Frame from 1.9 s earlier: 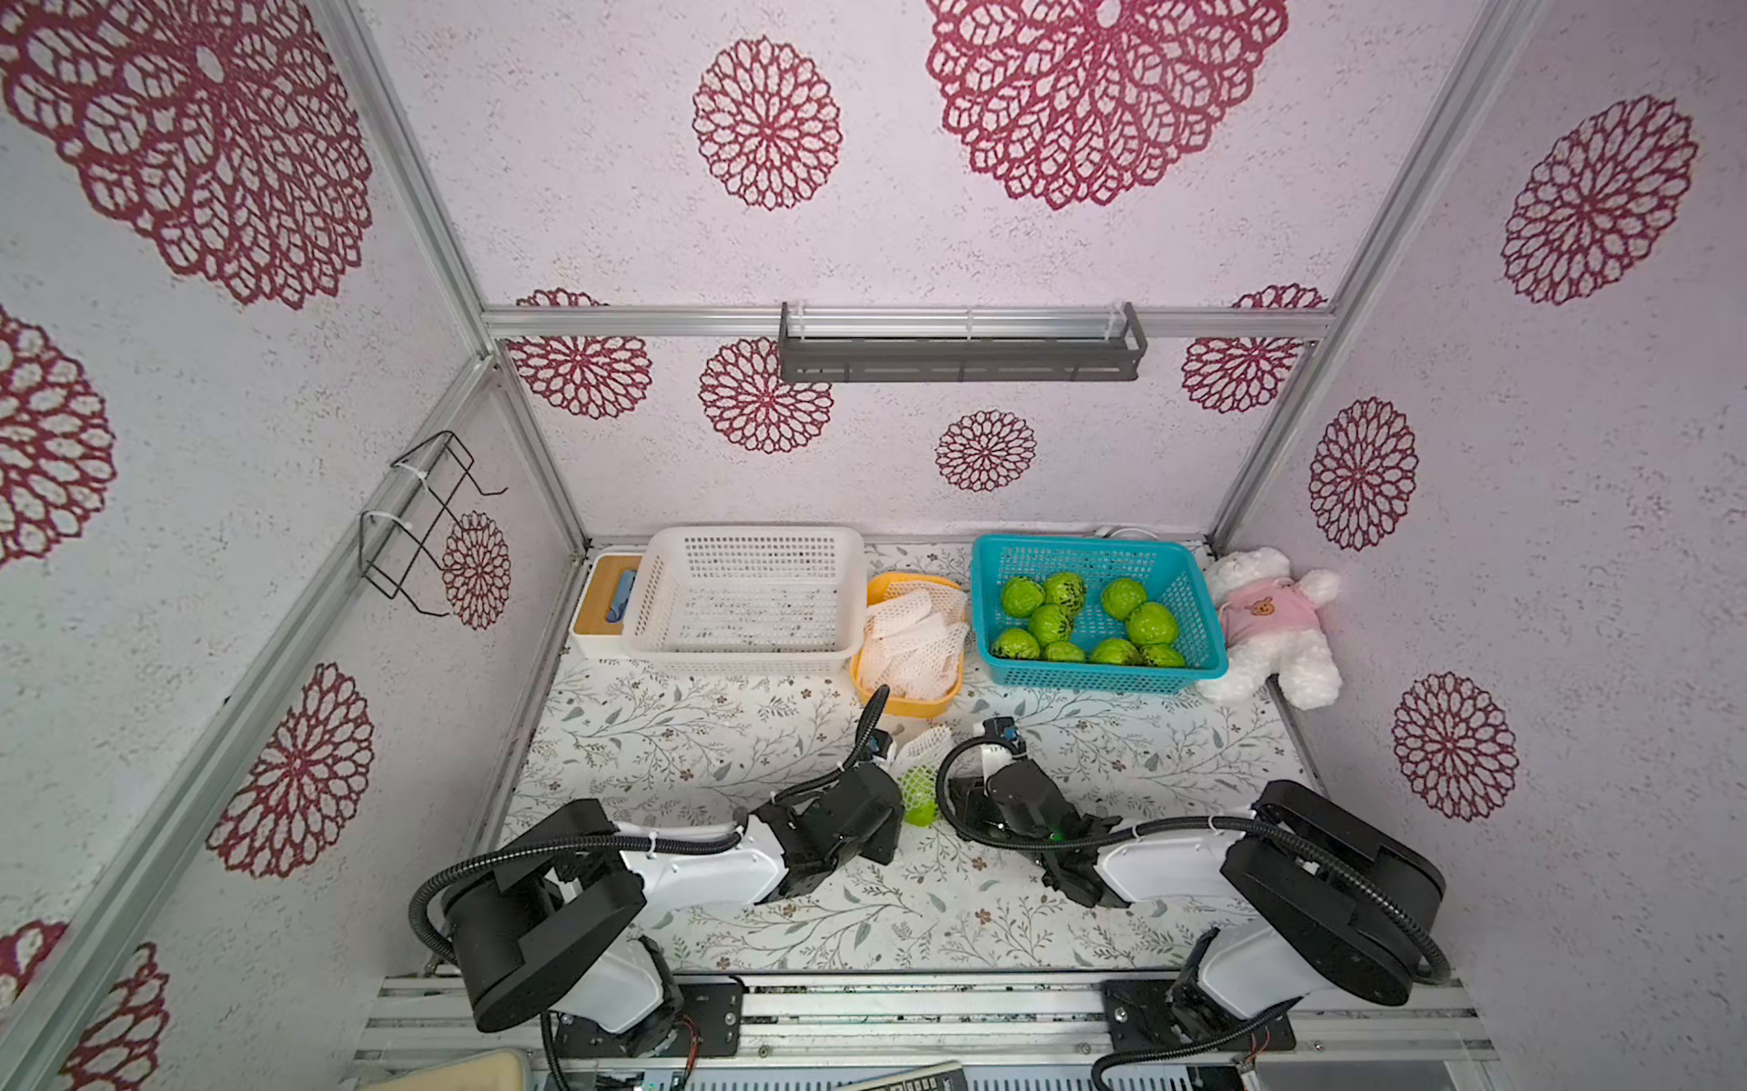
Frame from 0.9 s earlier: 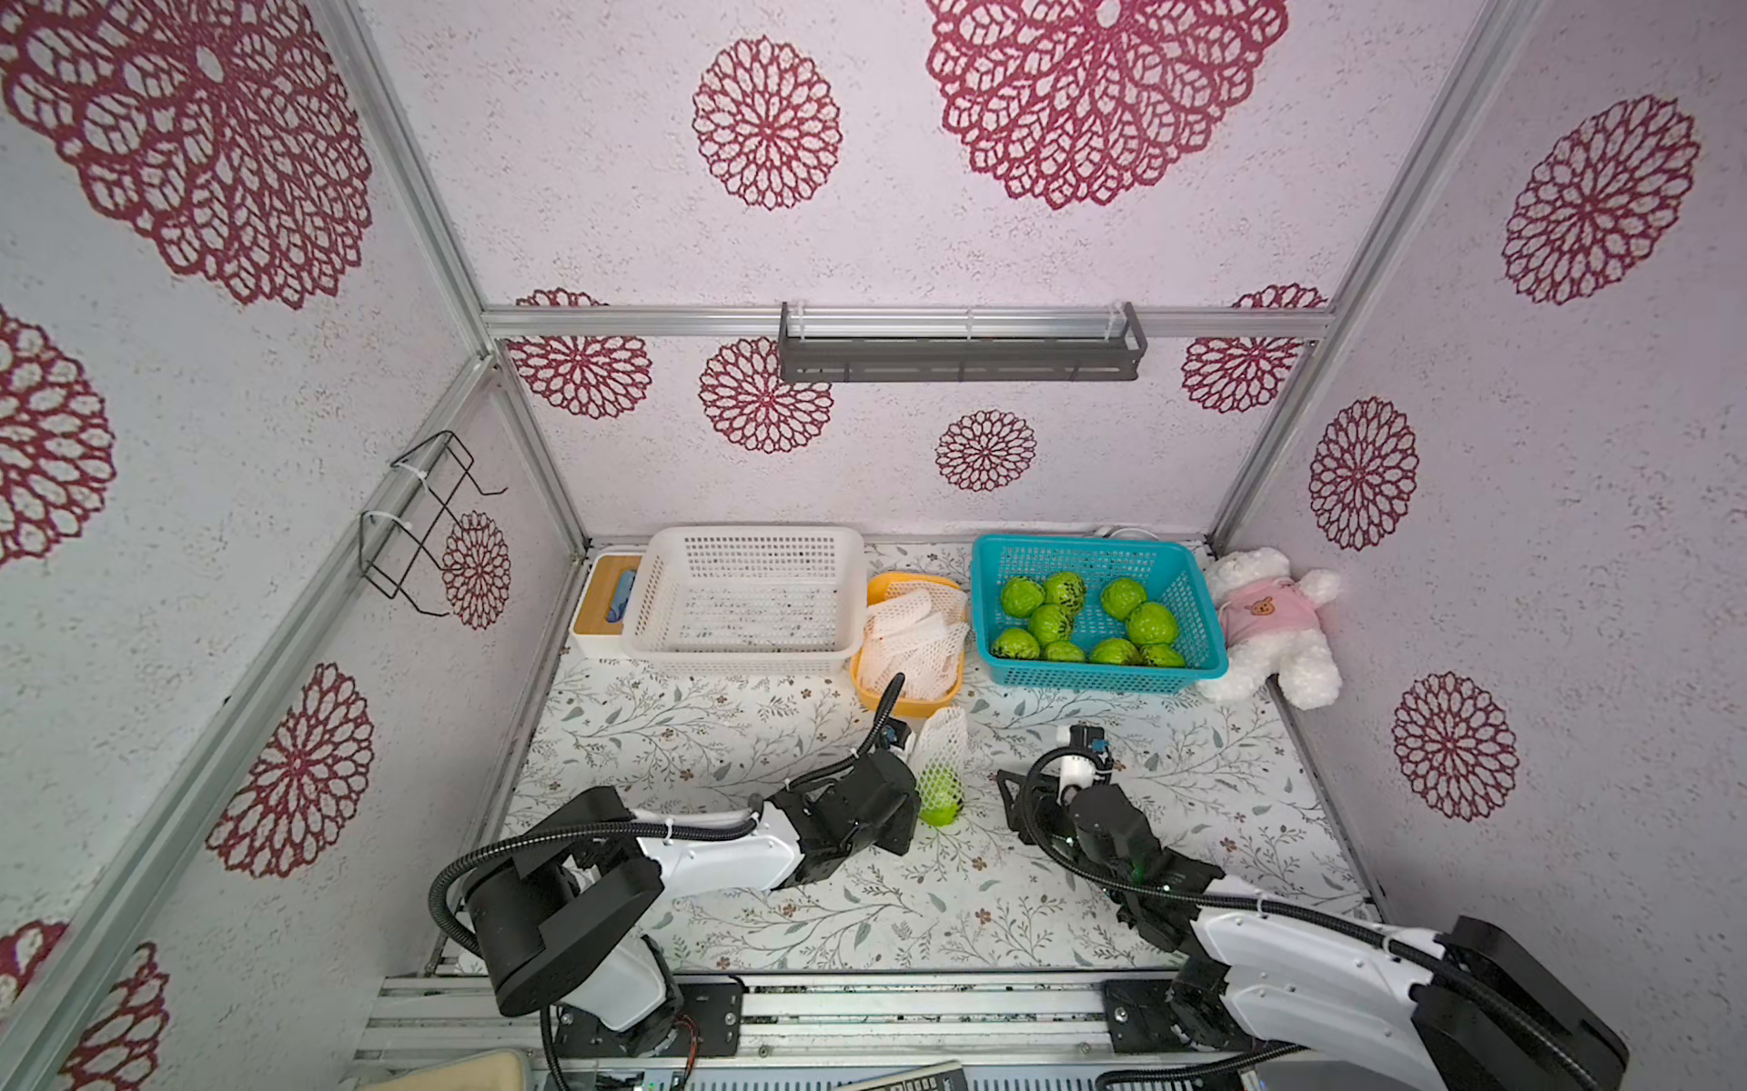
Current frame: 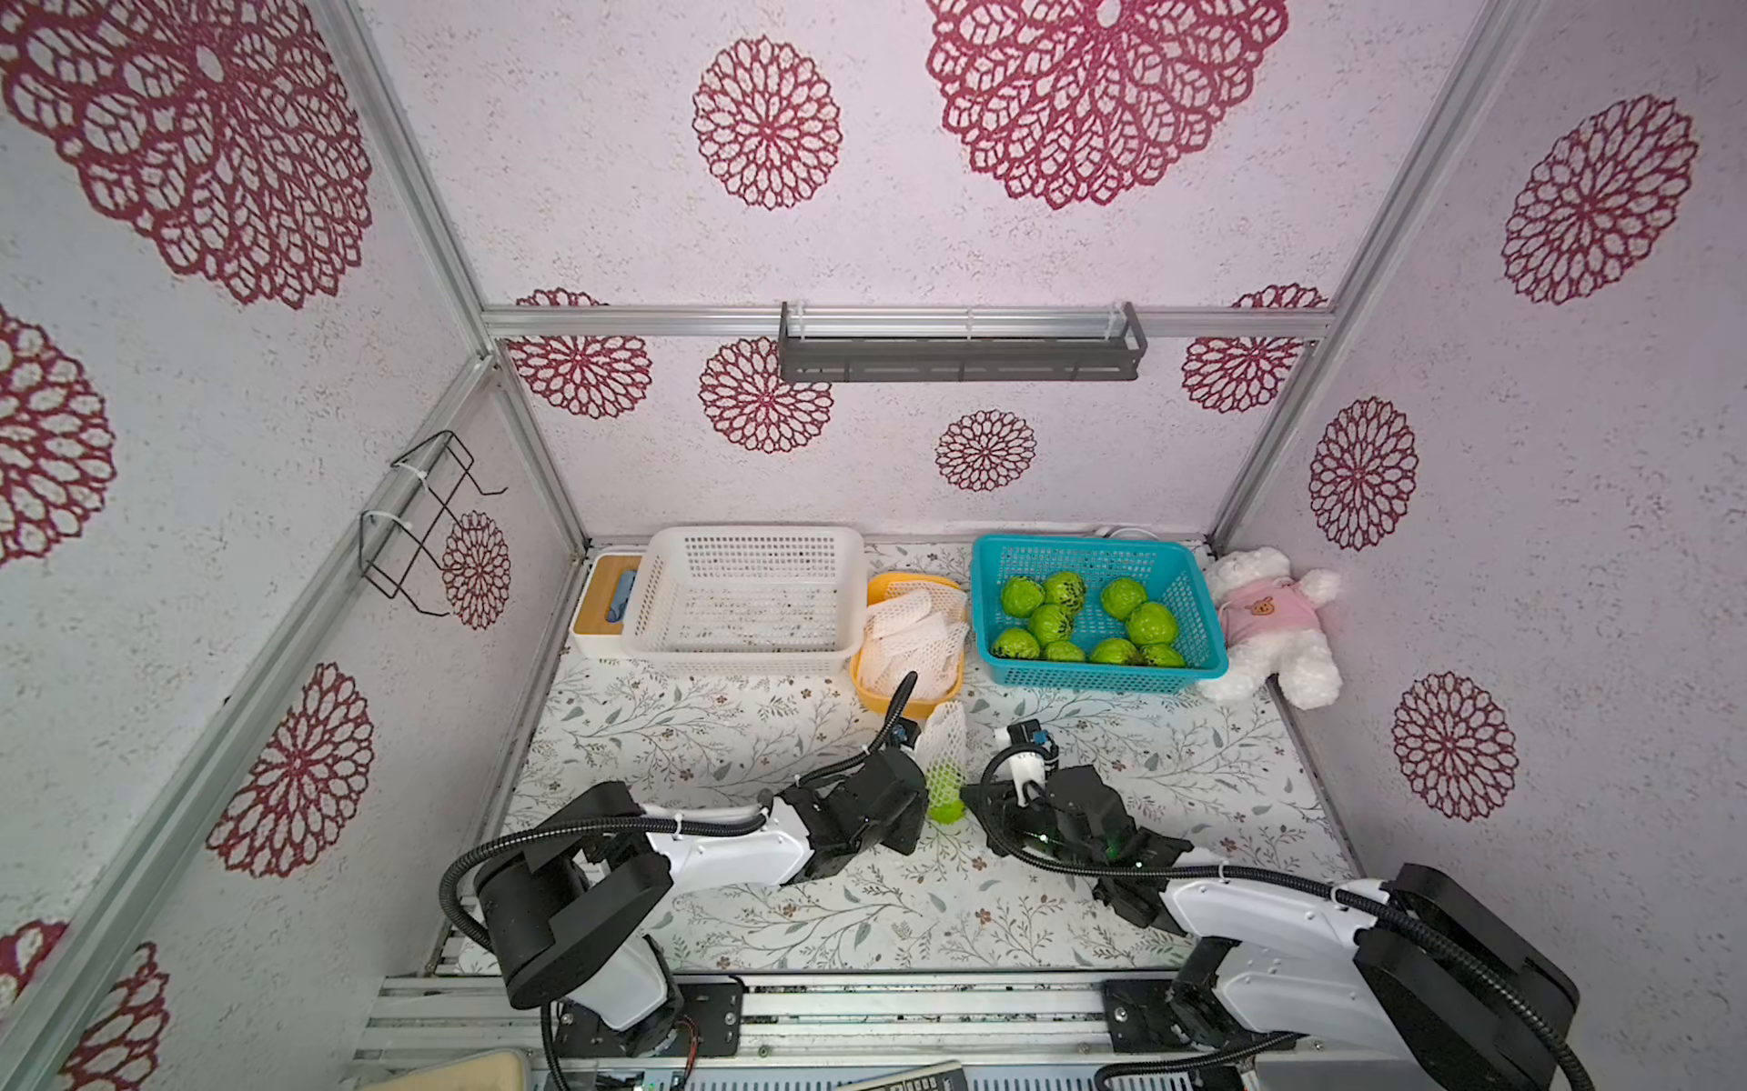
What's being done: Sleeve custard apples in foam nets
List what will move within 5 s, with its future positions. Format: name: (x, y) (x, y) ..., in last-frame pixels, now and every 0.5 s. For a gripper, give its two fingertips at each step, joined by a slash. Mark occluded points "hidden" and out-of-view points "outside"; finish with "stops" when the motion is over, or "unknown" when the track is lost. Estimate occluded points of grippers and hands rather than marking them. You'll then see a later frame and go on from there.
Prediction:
white foam net: (942, 753) (942, 753) (940, 753) (941, 756) (950, 771) (950, 779) (952, 800) (949, 803) (942, 795) (934, 785) (925, 775)
robot's right gripper: (961, 794)/(967, 792) (959, 790)/(976, 784) (947, 783)/(963, 778) (953, 787)/(955, 787) (962, 808)/(963, 808) (962, 813)/(964, 813) (965, 819)/(966, 818) (978, 842)/(988, 838) (965, 824)/(995, 804) (947, 806)/(987, 765) (924, 779)/(966, 739)

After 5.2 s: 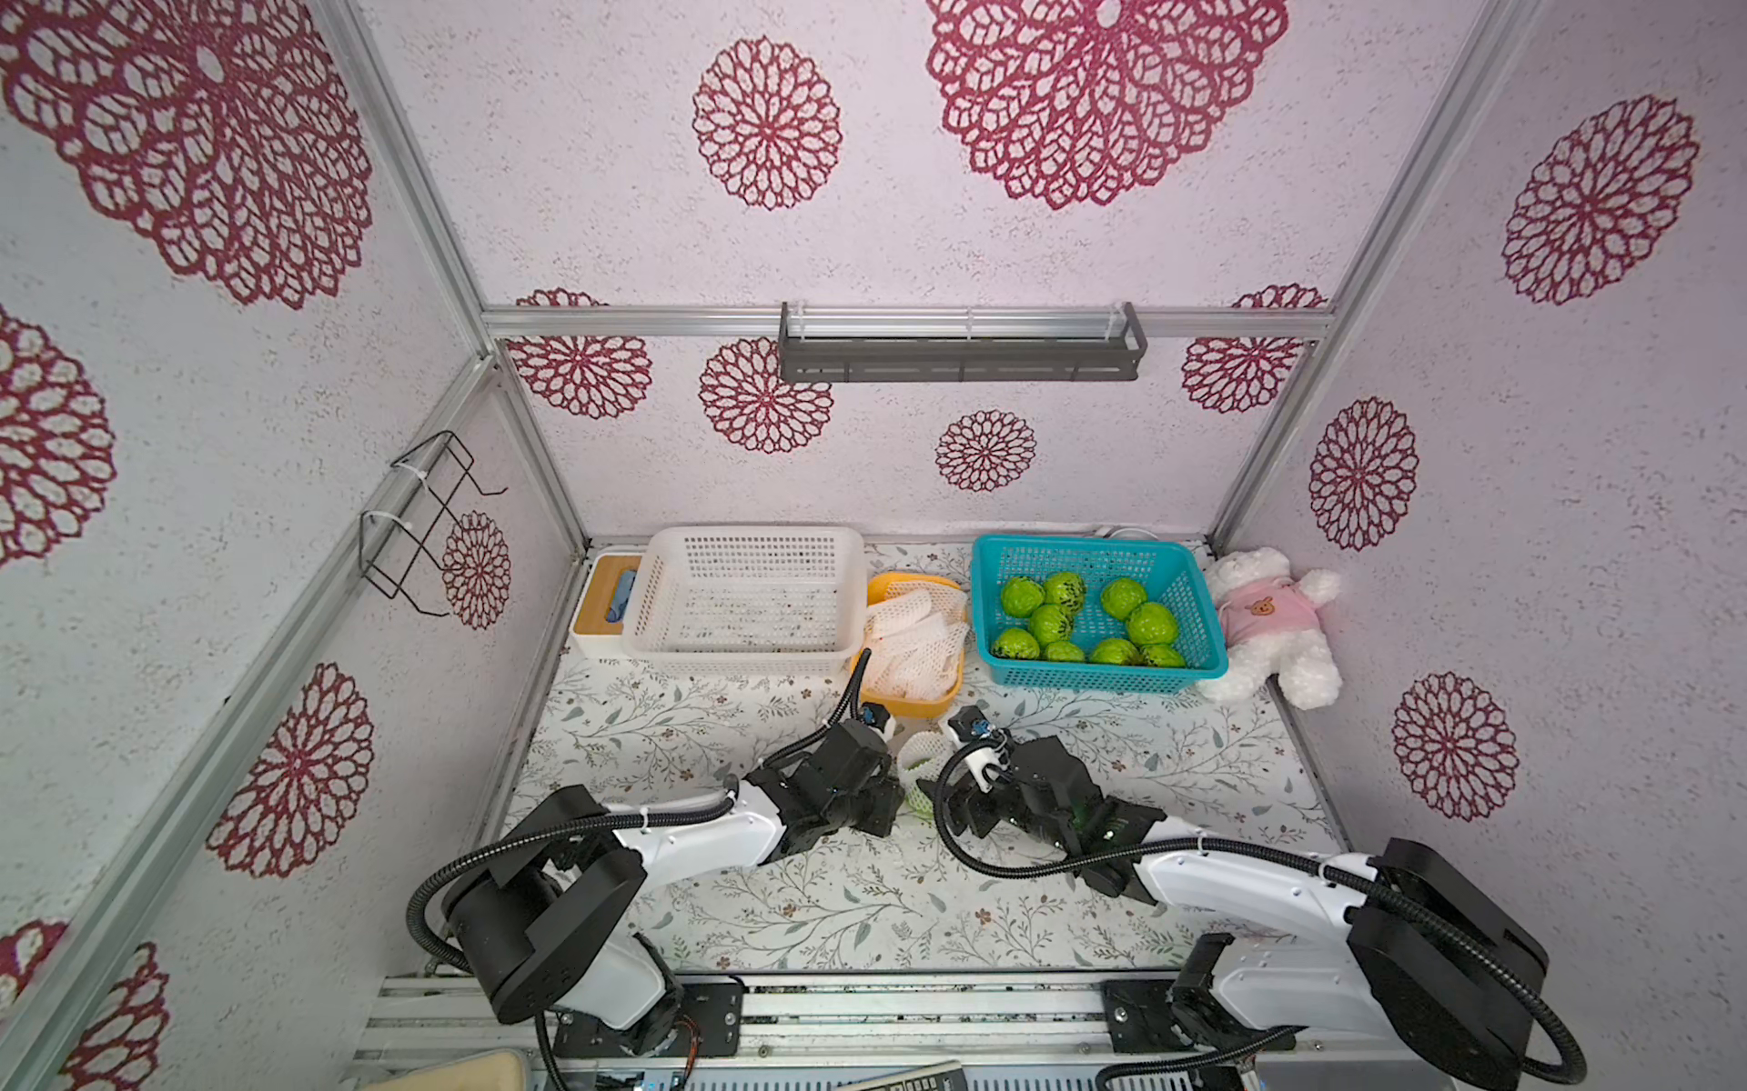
robot's left gripper: (879, 790)/(901, 797) (879, 789)/(900, 795) (872, 785)/(899, 792) (836, 790)/(885, 801) (824, 783)/(873, 792) (824, 783)/(873, 792) (831, 785)/(881, 796) (844, 781)/(895, 797) (888, 771)/(925, 782) (925, 767)/(941, 772) (929, 767)/(931, 767)
robot's right gripper: (920, 782)/(961, 742) (919, 779)/(945, 749) (919, 790)/(941, 763) (923, 795)/(947, 768) (918, 806)/(945, 773) (916, 814)/(945, 778) (919, 824)/(949, 784) (924, 826)/(955, 786) (929, 824)/(957, 787) (934, 813)/(961, 780) (940, 806)/(970, 775)

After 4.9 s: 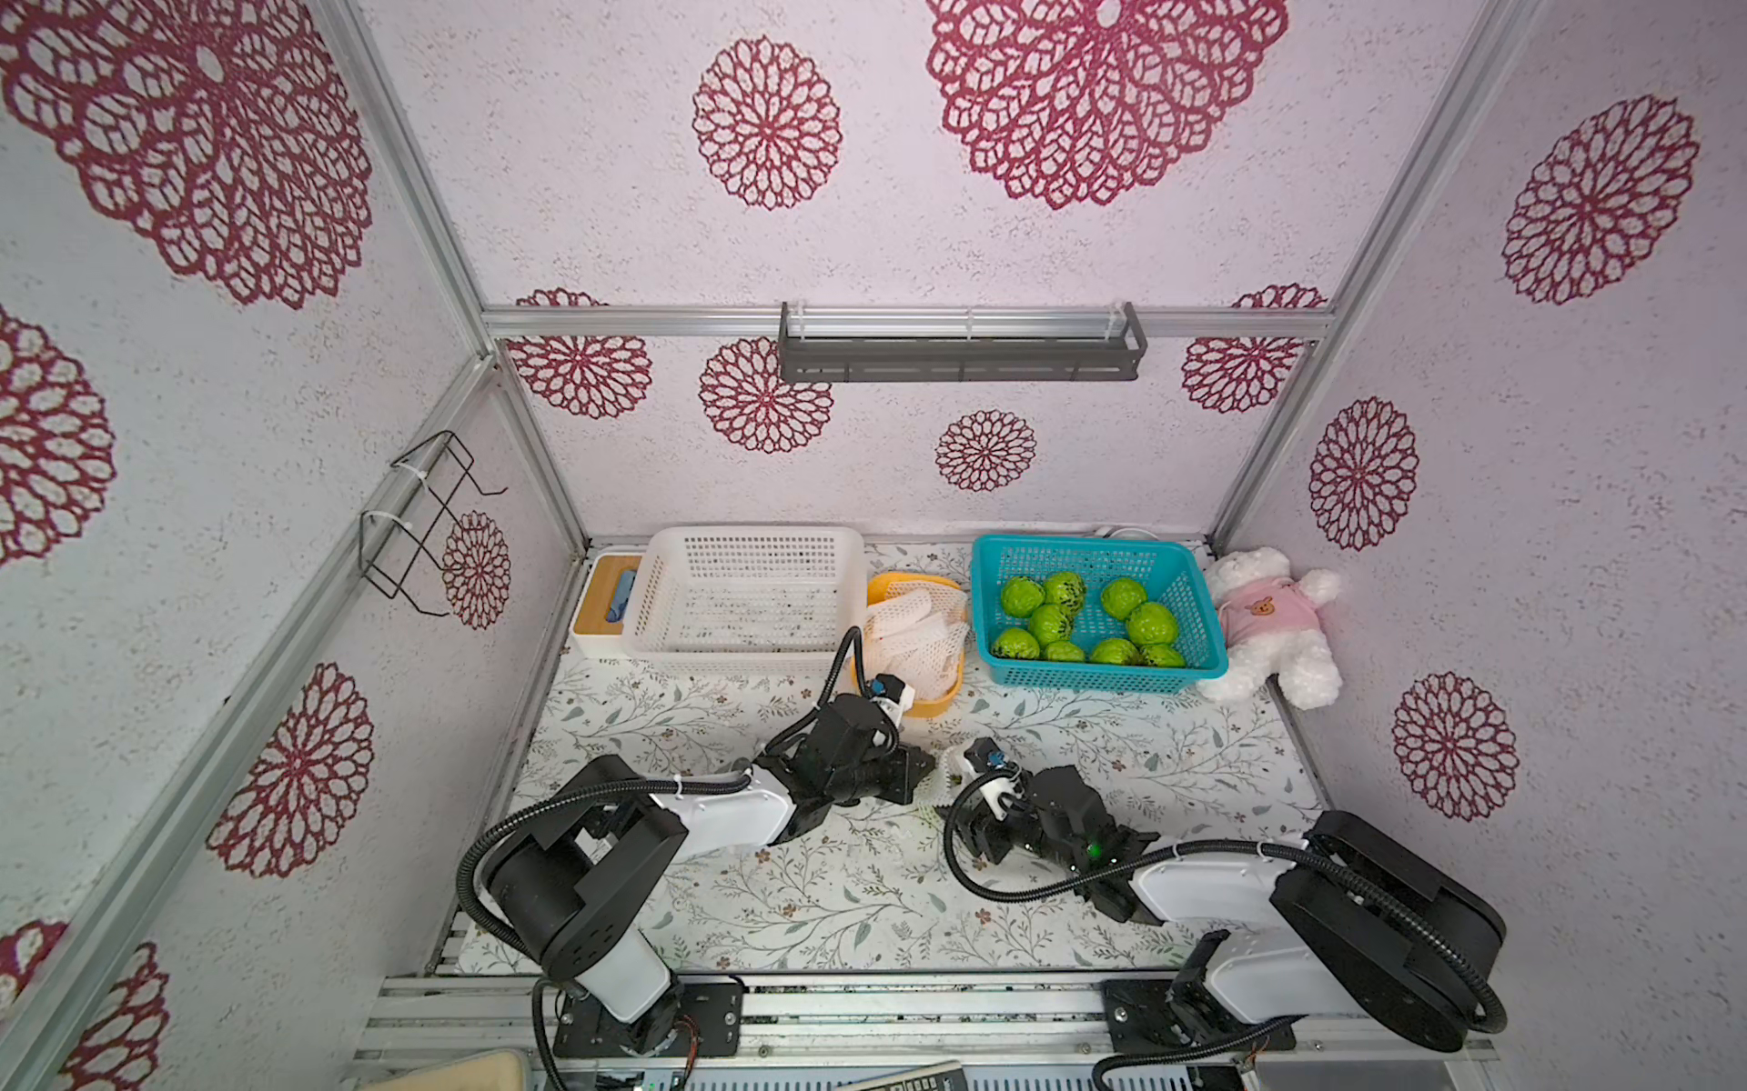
green custard apple: (934, 796) (961, 796) (961, 791) (959, 788) (961, 788) (963, 788) (967, 784) (972, 778) (976, 773) (975, 759) (978, 753)
white foam net: (934, 788) (947, 775) (945, 777) (948, 776) (952, 774) (955, 772) (962, 771) (970, 770) (974, 765) (972, 753) (975, 745)
robot's left gripper: (932, 766)/(933, 766) (924, 770)/(926, 771) (923, 777)/(925, 777) (918, 780)/(920, 781) (919, 776)/(921, 776) (932, 768)/(934, 768) (935, 764)/(937, 764) (938, 766)/(940, 766) (944, 755)/(946, 756) (933, 739)/(939, 739) (921, 729)/(948, 729)
robot's right gripper: (938, 807)/(966, 775) (948, 805)/(979, 775) (947, 804)/(980, 772) (953, 801)/(997, 764) (974, 742)/(1010, 751) (972, 772)/(996, 788) (989, 787)/(992, 789) (1010, 789)/(1011, 790) (1006, 784)/(1007, 785) (998, 773)/(1010, 780) (1015, 753)/(1054, 769)

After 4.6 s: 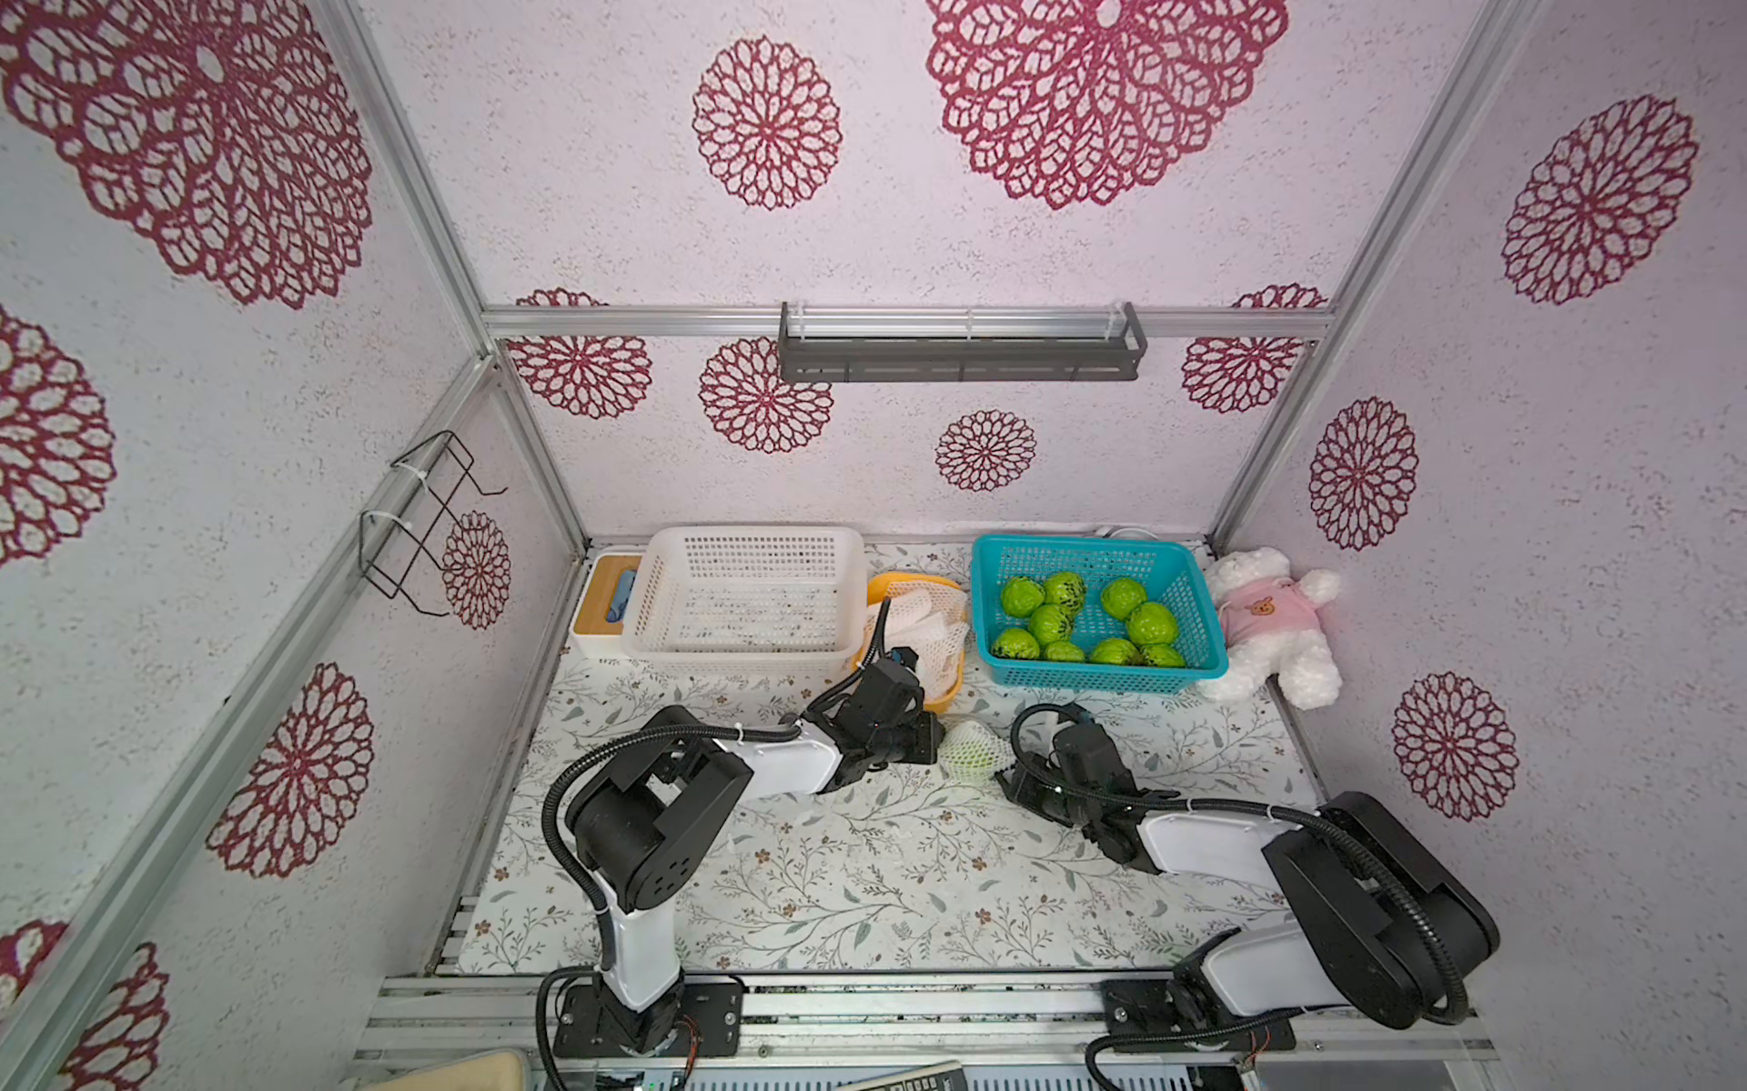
robot's left gripper: (932, 733)/(943, 733) (920, 729)/(948, 729) (904, 724)/(949, 725) (862, 684)/(926, 691) (839, 696)/(903, 701) (837, 694)/(900, 699) (836, 696)/(899, 700) (840, 695)/(904, 707) (906, 745)/(965, 771) (940, 727)/(998, 752) (961, 727)/(1018, 752)
robot's right gripper: (998, 771)/(1013, 779) (1022, 748)/(1065, 765) (1011, 746)/(1067, 747) (985, 736)/(1033, 735) (975, 729)/(1018, 727) (961, 727)/(994, 722) (948, 749)/(996, 737) (983, 712)/(1040, 706) (1055, 678)/(1117, 689) stops

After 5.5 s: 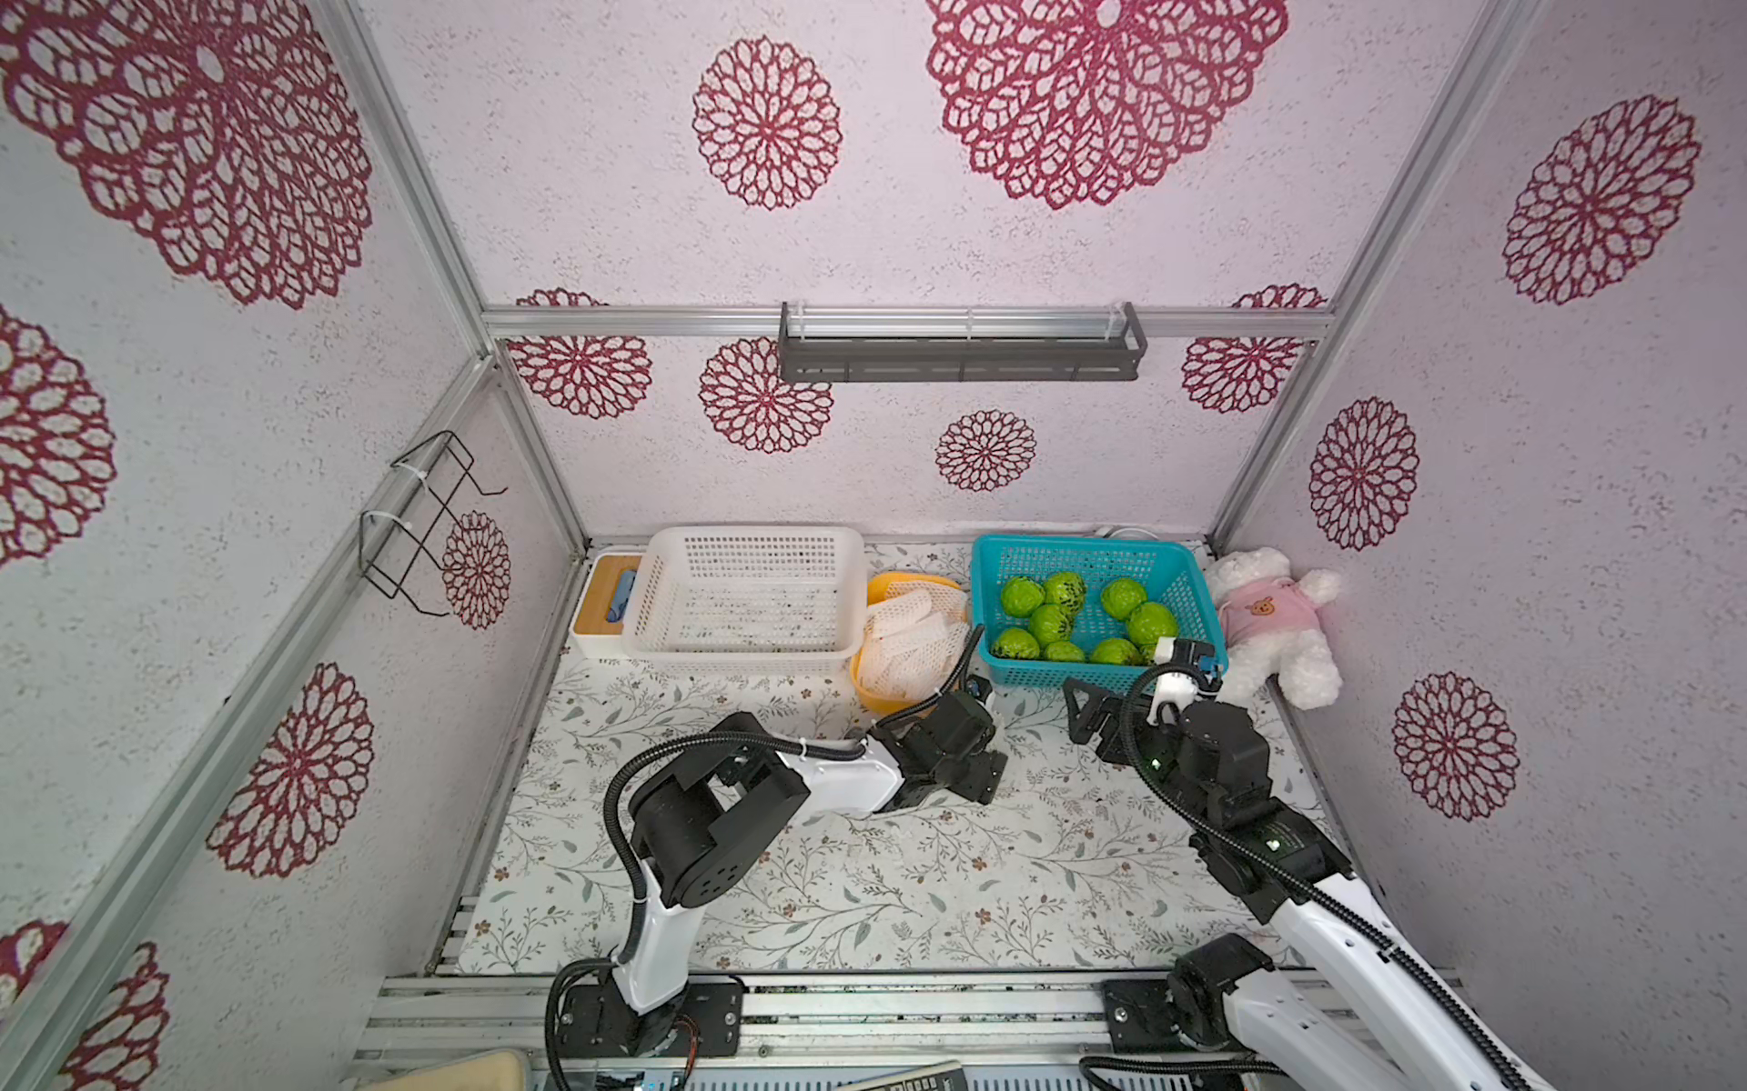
green custard apple: (969, 750) (964, 717) (756, 535) (777, 560) (797, 585) (805, 595) (805, 596) (805, 597) (805, 597) (805, 597) hidden
white foam net: (969, 742) (966, 706) (762, 521) (780, 549) (798, 578) (805, 590) (805, 591) (805, 592) (805, 592) (805, 592) hidden
robot's left gripper: (953, 746)/(1000, 769) (938, 706)/(985, 728) (751, 553)/(800, 547) (766, 579)/(807, 570) (787, 586)/(836, 579) (783, 611)/(837, 604) (774, 588)/(832, 582) (708, 500)/(783, 504) (764, 571)/(827, 584) (790, 563)/(852, 581) (799, 568)/(861, 589)
robot's right gripper: (1068, 683)/(1129, 696) (1079, 674)/(1142, 688) (1049, 636)/(1113, 641) (1001, 652)/(1056, 649) (987, 658)/(1042, 654) (987, 647)/(1043, 639) (990, 607)/(1049, 596) (1030, 524)/(1089, 532) (1031, 603)/(1087, 614) (1036, 609)/(1076, 619) (1034, 616)/(1071, 628)

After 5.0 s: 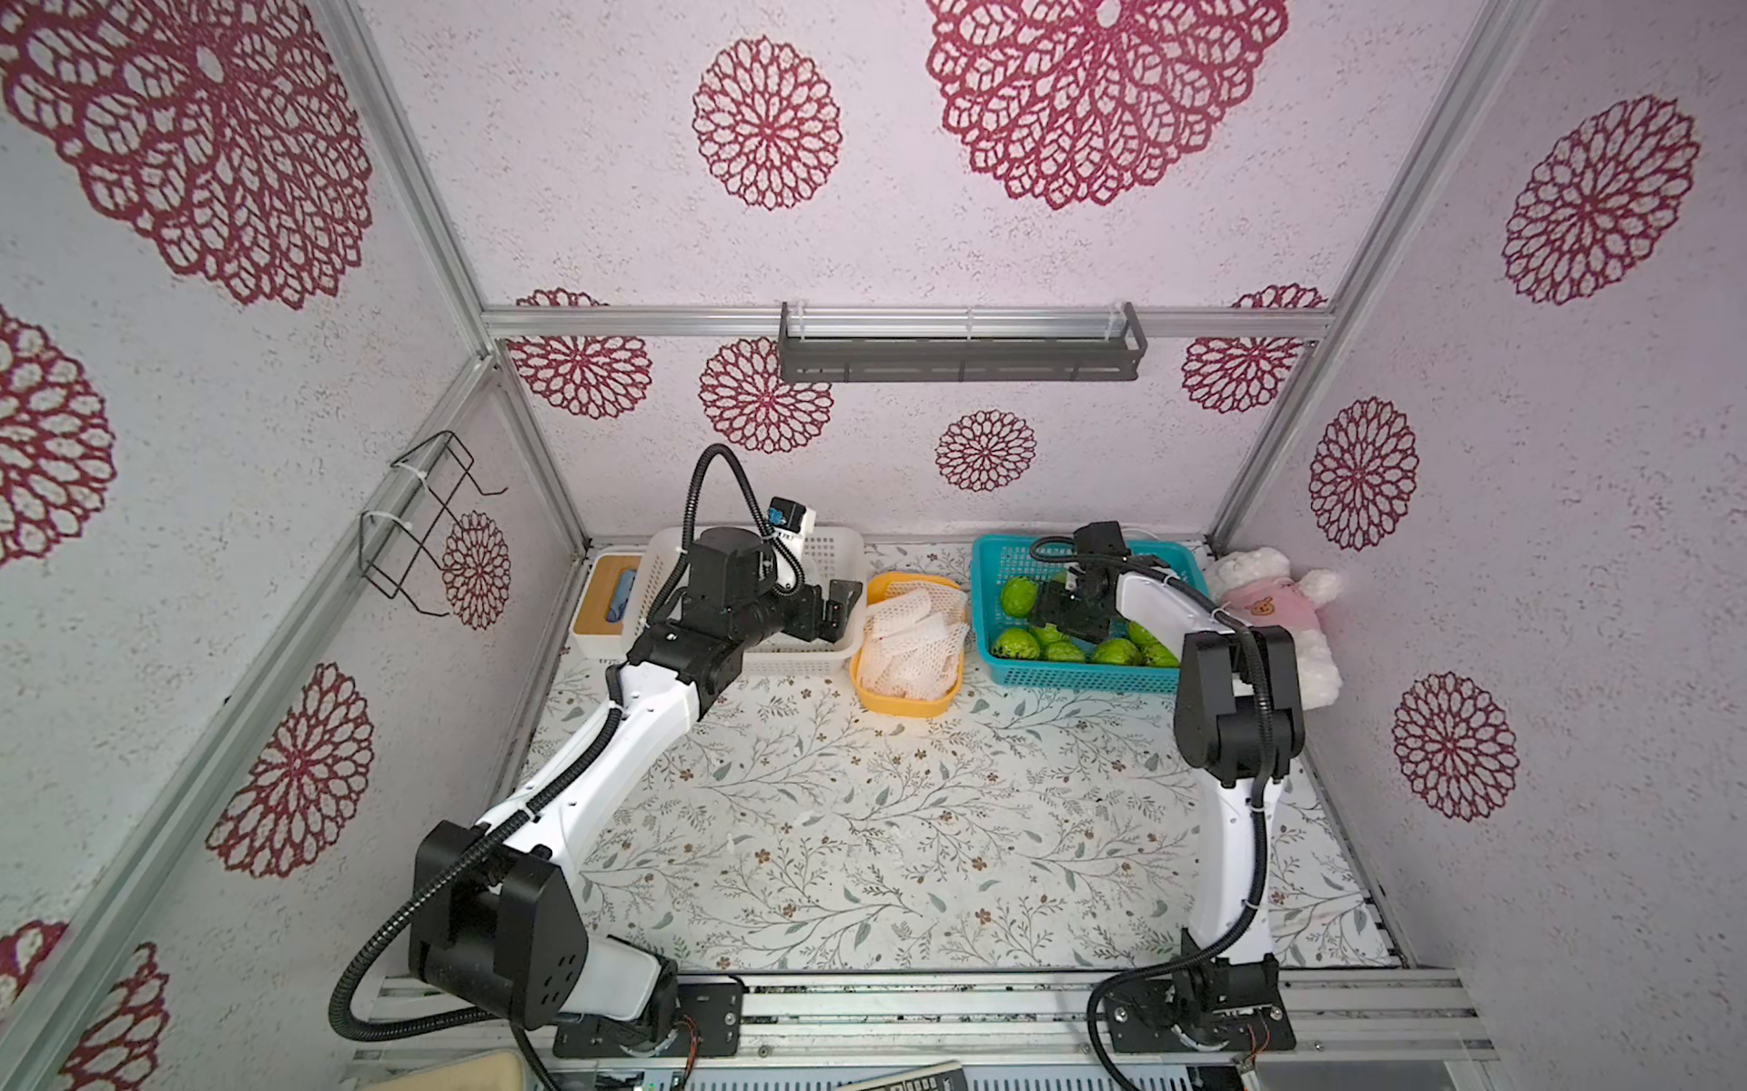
green custard apple: (1056, 625) (1056, 582) (1026, 585) (993, 607) (987, 609) (962, 639) (923, 721) (910, 817) stops
robot's left gripper: (799, 568)/(861, 589) (802, 569)/(864, 594) (875, 576)/(921, 633) (956, 574)/(989, 644) (992, 578)/(1014, 646) (970, 596)/(993, 654) (900, 749)/(921, 798) (899, 810)/(917, 856) (898, 807)/(917, 861) (896, 789)/(917, 855) (764, 577)/(831, 624)
robot's right gripper: (1034, 616)/(1071, 628) (1046, 580)/(1083, 593) (1023, 556)/(1043, 560) (984, 603)/(991, 601) (979, 611)/(984, 607) (980, 605)/(993, 597) (1040, 587)/(1092, 598) (1054, 594)/(1111, 607) (1055, 594)/(1115, 606) (1055, 594)/(1115, 605) (970, 561)/(1019, 562)

